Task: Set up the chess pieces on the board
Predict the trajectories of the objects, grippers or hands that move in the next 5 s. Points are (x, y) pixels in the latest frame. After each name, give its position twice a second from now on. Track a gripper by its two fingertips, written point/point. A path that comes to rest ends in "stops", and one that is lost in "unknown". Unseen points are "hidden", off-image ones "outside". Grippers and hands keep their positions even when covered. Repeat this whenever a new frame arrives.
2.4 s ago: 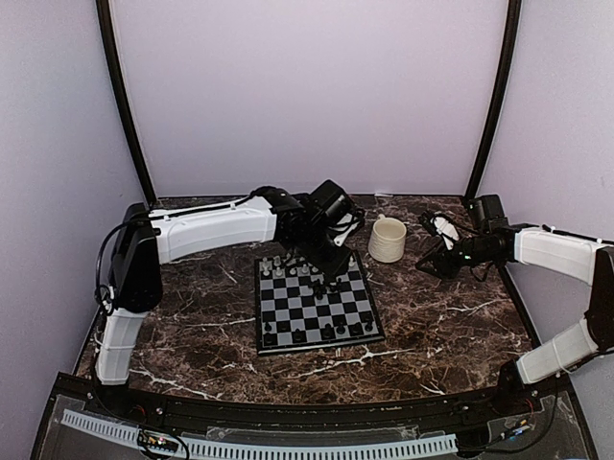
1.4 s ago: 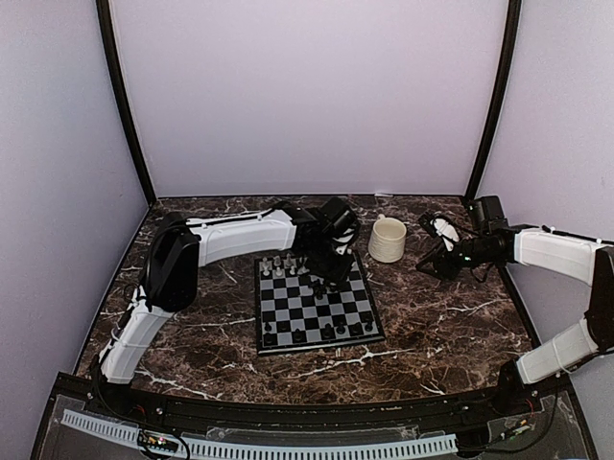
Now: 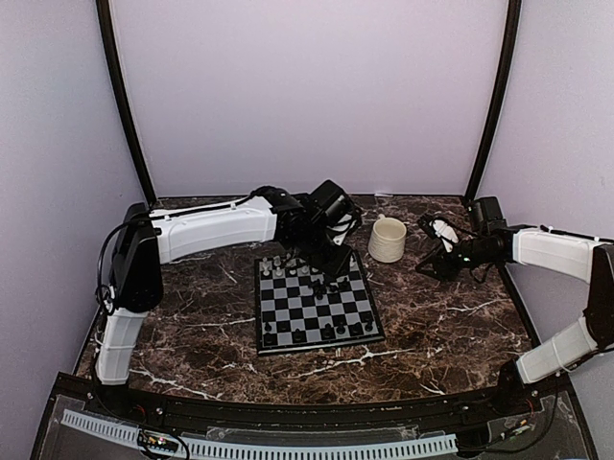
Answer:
black pawn: (341, 282) (341, 282) (341, 282) (340, 280) (310, 304) (298, 319) stops
left gripper: (332, 279)/(341, 276) (337, 282)/(345, 279) (339, 283)/(344, 281) (338, 279)/(343, 277) (307, 303)/(311, 301) (296, 318)/(300, 316) (296, 322)/(300, 320) (296, 324)/(300, 322) (299, 318)/(307, 315) (324, 288)/(331, 285) (332, 286)/(339, 283)

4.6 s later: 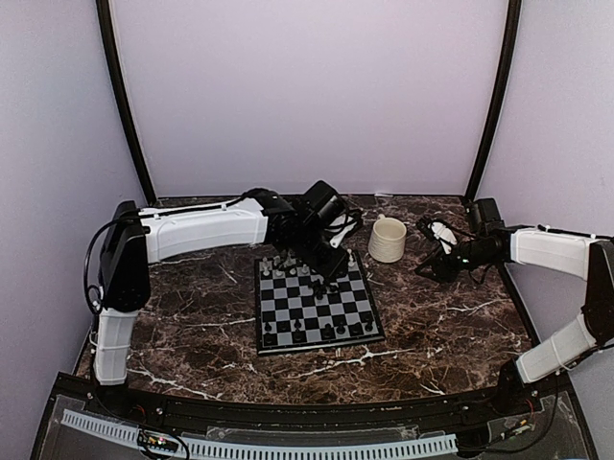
black pawn: (334, 287) (334, 287) (334, 287) (334, 287) (339, 287) (351, 310) (350, 313) stops
left gripper: (329, 282)/(337, 279) (332, 288)/(340, 285) (331, 289)/(338, 287) (332, 289)/(337, 287) (337, 287)/(342, 285) (349, 310)/(354, 308) (347, 311)/(352, 309) (347, 313)/(352, 311) (348, 314)/(353, 312) (347, 314)/(354, 311) (338, 289)/(346, 286)

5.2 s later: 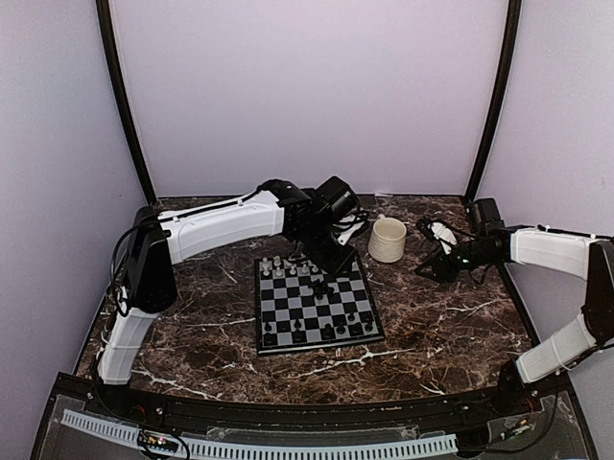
black pawn: (319, 293) (319, 293) (319, 293) (319, 293) (319, 293) (319, 293) (321, 295) (330, 305) (336, 310) stops
left gripper: (334, 277)/(342, 274) (318, 277)/(325, 274) (316, 284)/(323, 281) (316, 289)/(323, 287) (316, 293)/(323, 290) (316, 294)/(322, 292) (318, 294)/(323, 292) (327, 304)/(332, 302) (333, 310)/(338, 308) stops

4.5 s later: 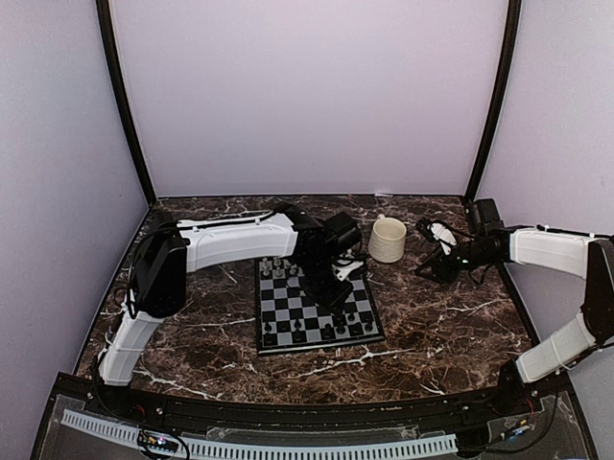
black pawn: hidden hidden hidden hidden hidden (323, 288) (323, 288) (323, 288) (324, 289) (324, 291) (325, 304)
left gripper: (334, 310)/(339, 309) (335, 313)/(339, 311) (336, 314)/(341, 312) (337, 315)/(343, 312) (333, 301)/(340, 299) (322, 280)/(330, 277) (318, 288)/(325, 285) (319, 290)/(325, 287) (320, 291)/(326, 288) (321, 291)/(326, 289) (322, 303)/(327, 302)

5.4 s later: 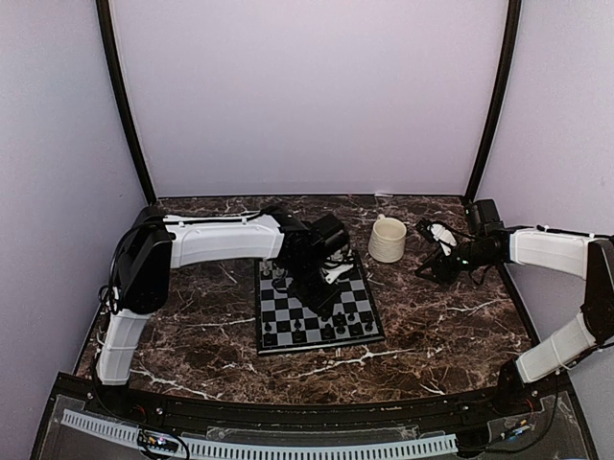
black pawn: hidden hidden hidden hidden hidden (332, 288) (332, 288) (332, 288) (331, 290) (329, 299) (331, 306)
left gripper: (323, 315)/(328, 313) (324, 317)/(329, 315) (324, 317)/(329, 315) (323, 318)/(331, 315) (329, 302)/(337, 300) (319, 285)/(326, 282) (317, 284)/(325, 281) (319, 287)/(328, 285) (323, 291)/(332, 289) (326, 294)/(334, 292) (328, 299)/(335, 297)

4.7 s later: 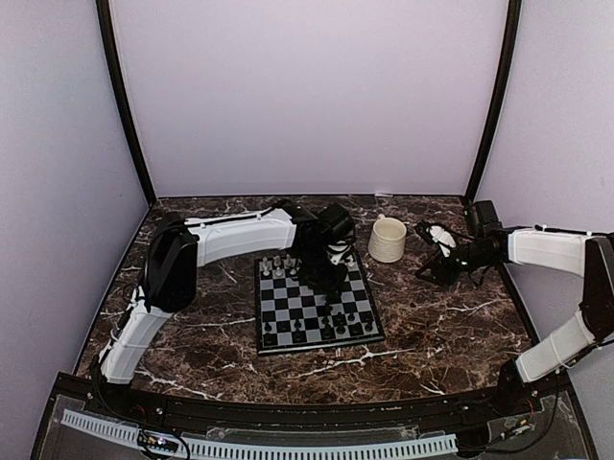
left gripper: (327, 297)/(335, 295) (328, 301)/(335, 299) (321, 297)/(326, 295) (320, 300)/(325, 298) (319, 292)/(324, 290) (326, 275)/(329, 271) (336, 270)/(338, 266) (337, 269)/(339, 266) (338, 269)/(341, 265) (334, 272)/(339, 265) (321, 277)/(330, 264)
right gripper: (415, 273)/(416, 276) (415, 273)/(416, 276) (415, 273)/(416, 276) (415, 273)/(416, 276) (399, 259)/(401, 262) (365, 242)/(368, 247) (342, 247)/(345, 251) (338, 250)/(341, 254) (337, 255)/(340, 258) (339, 253)/(342, 256) (342, 252)/(344, 255)

